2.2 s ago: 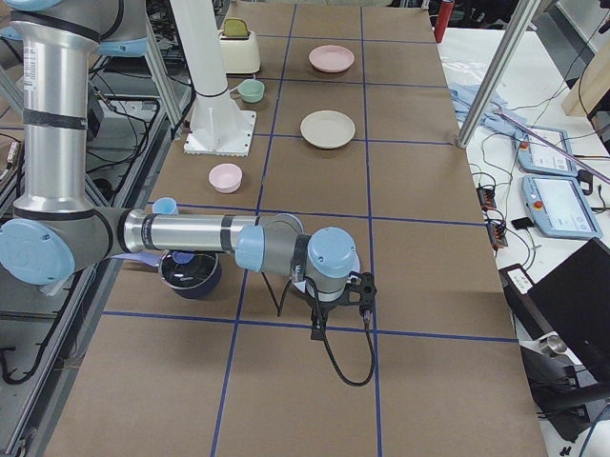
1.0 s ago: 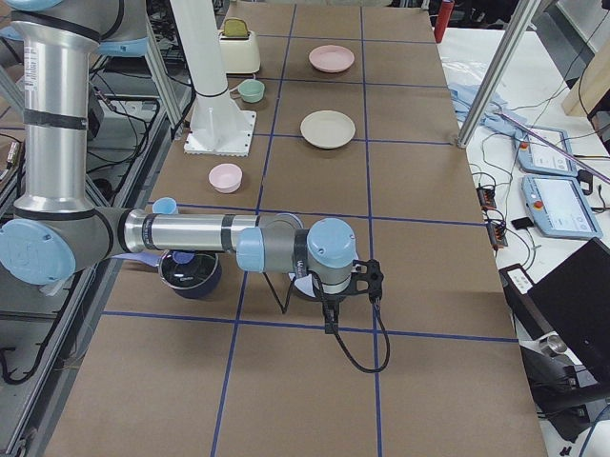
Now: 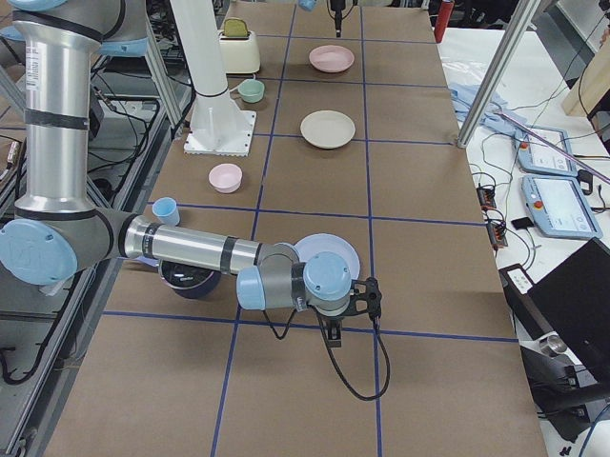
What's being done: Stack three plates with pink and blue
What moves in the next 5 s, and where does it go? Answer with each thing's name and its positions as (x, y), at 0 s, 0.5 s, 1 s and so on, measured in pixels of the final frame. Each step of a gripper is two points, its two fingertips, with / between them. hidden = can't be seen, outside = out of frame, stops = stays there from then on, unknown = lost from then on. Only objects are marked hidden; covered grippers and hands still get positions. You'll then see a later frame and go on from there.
pink plate: (331, 58) (331, 58) (331, 58) (331, 58) (330, 58) (330, 59) (332, 55) (344, 44) (350, 43) stops
robot's left gripper: (339, 32)/(338, 38) (333, 43)/(331, 48) (332, 48)/(331, 49) (331, 48)/(331, 49) (331, 48)/(331, 50) (331, 49)/(331, 49) (334, 43)/(334, 43) (342, 31)/(342, 31) (347, 32)/(347, 32) stops
robot's right gripper: (333, 301)/(336, 336) (333, 299)/(335, 334) (334, 298)/(336, 333) (333, 297)/(335, 332) (333, 297)/(335, 331) (333, 297)/(335, 331) (336, 288)/(340, 321) (346, 274)/(350, 304) (342, 276)/(344, 304) (331, 284)/(332, 310) (328, 293)/(328, 303)

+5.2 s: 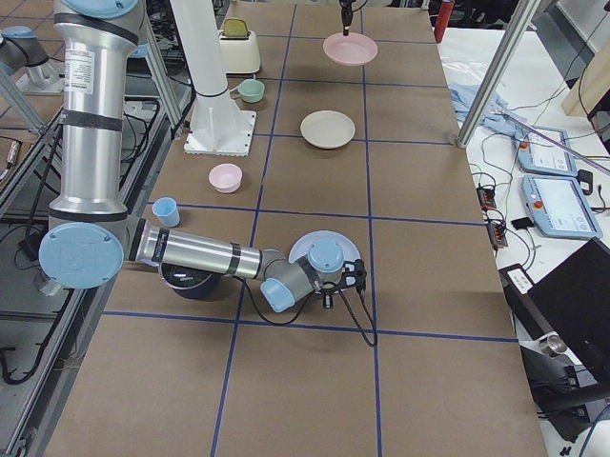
pink plate: (350, 49) (343, 74) (337, 100) (333, 112) (330, 119) (327, 126) stops
blue plate: (325, 262) (333, 236) (342, 210) (350, 188) (358, 168) (366, 147) (349, 129) (333, 122) (323, 121) (325, 123) (327, 126)
robot's left gripper: (345, 36)/(345, 37) (340, 54)/(340, 54) (331, 87)/(331, 87) (321, 103)/(321, 103) (319, 104)/(321, 107) (333, 84)/(337, 90) (338, 62)/(340, 69) (343, 48)/(342, 57) (349, 31)/(346, 40) stops
robot's right gripper: (327, 293)/(328, 294) (333, 269)/(333, 271) (344, 242)/(344, 243) (353, 224)/(353, 226) (355, 216)/(355, 217) (367, 181)/(367, 182) (349, 153)/(349, 155) (325, 139)/(325, 140) (323, 137)/(323, 138) (330, 138)/(330, 139) (331, 135)/(330, 145)

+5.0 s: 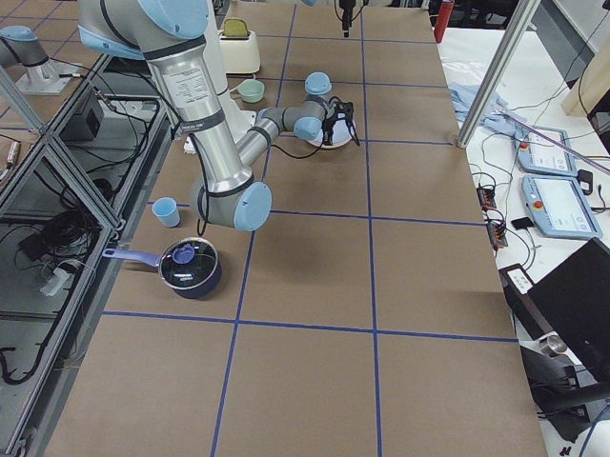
robot's left gripper: (349, 27)/(346, 37) (354, 17)/(350, 27) outside/(349, 3) outside outside outside stops
robot's right gripper: (331, 135)/(330, 145) (345, 136)/(342, 155) (350, 175)/(354, 195) (346, 223)/(355, 247) (340, 249)/(348, 277) (334, 277)/(336, 308) (332, 284)/(328, 318) (329, 288)/(323, 322) stops

